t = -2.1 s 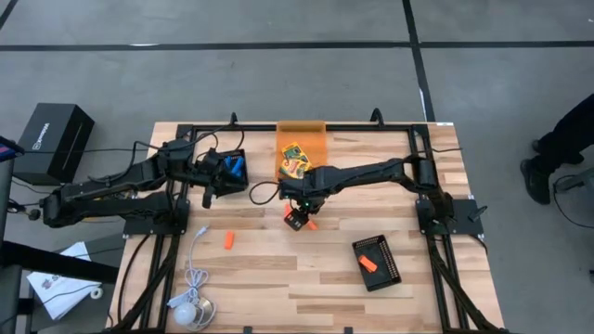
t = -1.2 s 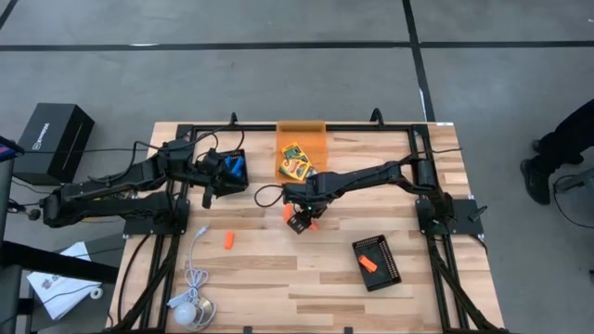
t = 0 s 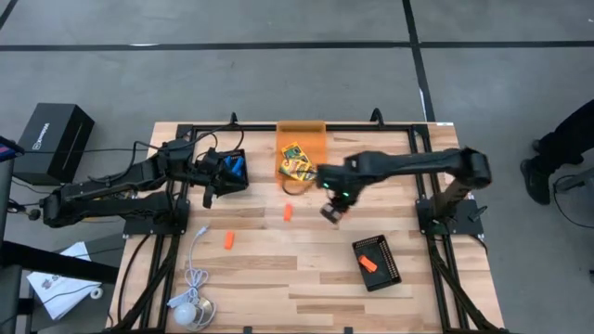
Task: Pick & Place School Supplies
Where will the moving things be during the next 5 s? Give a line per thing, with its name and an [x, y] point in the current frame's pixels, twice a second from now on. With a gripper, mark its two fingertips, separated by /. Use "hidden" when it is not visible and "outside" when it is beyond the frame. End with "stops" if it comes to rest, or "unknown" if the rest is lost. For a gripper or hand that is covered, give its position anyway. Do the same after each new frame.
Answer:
robot's left gripper: [246, 181]/[245, 187] [246, 181]/[245, 186] [247, 180]/[246, 185] [262, 191]/[262, 193] [280, 205]/[280, 205] [285, 210]/[285, 210] [286, 213]/[286, 213] [292, 218]/[292, 218] [289, 211]/[289, 211] stops
robot's right gripper: [338, 209]/[339, 208] [366, 253]/[367, 253] [363, 261]/[370, 255] [353, 220]/[358, 215] [359, 187]/[363, 183] [358, 190]/[360, 186] stops

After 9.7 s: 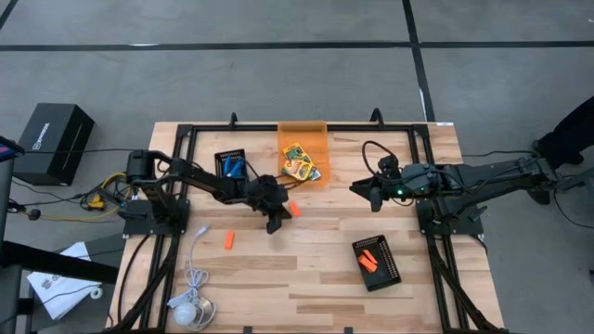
robot's left gripper: [291, 216]/[291, 216] [293, 206]/[293, 206] [293, 208]/[293, 208] [293, 211]/[293, 211] [292, 214]/[292, 214] [287, 220]/[287, 220] [288, 217]/[288, 218] [285, 206]/[286, 210] [284, 199]/[286, 205] [290, 214]/[291, 216] [300, 209]/[300, 210]
robot's right gripper: [350, 188]/[352, 184] [350, 188]/[352, 184] [350, 187]/[352, 184] [350, 187]/[352, 184] [350, 187]/[352, 184] [350, 187]/[352, 184] [350, 189]/[352, 185] [336, 209]/[338, 203] [314, 207]/[316, 198] [315, 196]/[317, 189] [320, 197]/[322, 190]

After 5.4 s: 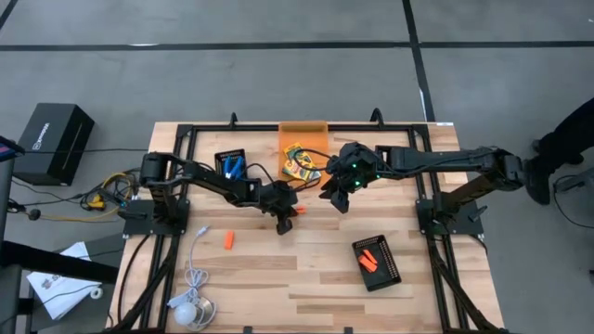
orange eraser: [298, 210] [298, 210] [298, 210] [298, 213] [298, 218] [299, 219] [296, 215] [300, 215] [306, 215] [312, 216] [335, 224]
robot's left gripper: [298, 213]/[298, 213] [300, 212]/[300, 212] [298, 206]/[298, 206] [298, 211]/[298, 211] [296, 226]/[296, 226] [298, 223]/[298, 223] [294, 217]/[295, 224] [293, 214]/[295, 222] [293, 215]/[293, 216] [304, 219]/[305, 220] [326, 223]/[326, 225]
robot's right gripper: [320, 197]/[321, 190] [320, 197]/[322, 190] [320, 197]/[321, 190] [320, 197]/[321, 190] [320, 197]/[321, 190] [320, 198]/[321, 192] [320, 199]/[321, 193] [319, 199]/[320, 192] [319, 200]/[320, 193] [317, 194]/[318, 188] [334, 151]/[336, 143]

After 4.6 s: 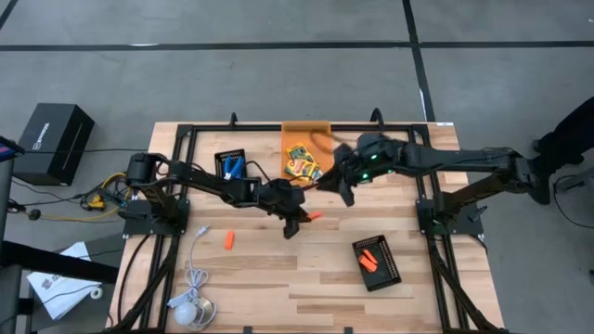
orange eraser: [313, 216] [340, 226] [368, 236] [373, 245] [369, 255] [364, 259] stops
robot's left gripper: [310, 219]/[310, 220] [332, 222]/[332, 224] [366, 232]/[366, 233] [366, 259]/[366, 260] [369, 252]/[368, 255] [371, 249]/[370, 254] [331, 188]/[332, 193] [254, 214]/[258, 216] [232, 244]/[233, 244] [234, 239]/[234, 239] [232, 239]/[232, 239]
robot's right gripper: [316, 188]/[317, 181] [343, 146]/[344, 138] [363, 137]/[365, 129] [363, 138]/[365, 130] [360, 138]/[362, 130] [359, 137]/[361, 129] [362, 128]/[363, 119] [362, 132]/[363, 122] stops

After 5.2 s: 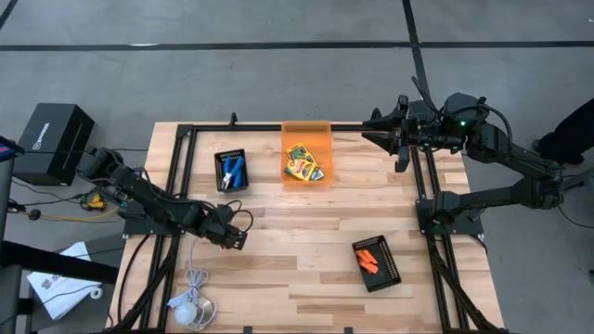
robot's left gripper: [232, 239]/[232, 239] [234, 242]/[234, 242] [251, 237]/[251, 237] [241, 232]/[241, 232] [233, 237]/[233, 237] [226, 240]/[226, 240] [219, 240]/[219, 240] [211, 240]/[211, 240] [223, 233]/[223, 233] stops

